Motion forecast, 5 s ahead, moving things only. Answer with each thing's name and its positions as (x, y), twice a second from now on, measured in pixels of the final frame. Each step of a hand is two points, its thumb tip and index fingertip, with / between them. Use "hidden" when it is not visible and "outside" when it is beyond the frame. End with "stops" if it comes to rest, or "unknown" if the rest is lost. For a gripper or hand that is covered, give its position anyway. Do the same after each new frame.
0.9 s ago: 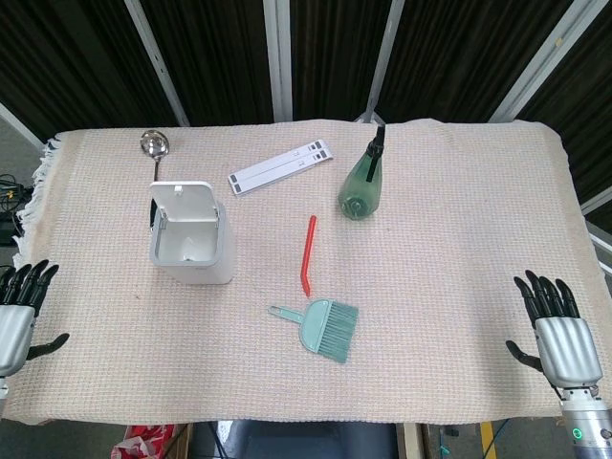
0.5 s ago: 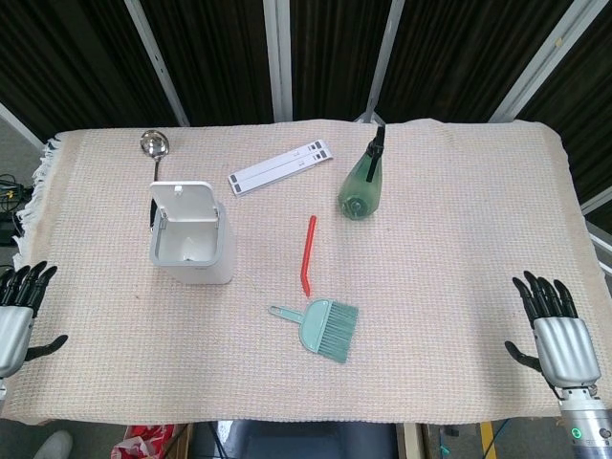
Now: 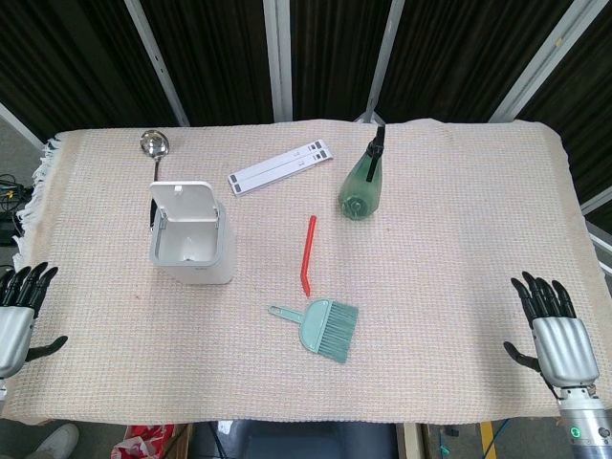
left robot hand: (66, 338)/(56, 268) (67, 289)/(64, 236) (103, 233)/(109, 186) (145, 213)/(154, 167) (160, 210)/(169, 175) (168, 214)/(179, 186) (166, 238)/(180, 213) (161, 267)/(177, 242) (162, 275)/(178, 251) (163, 274)/(177, 242) (166, 277)/(177, 213)

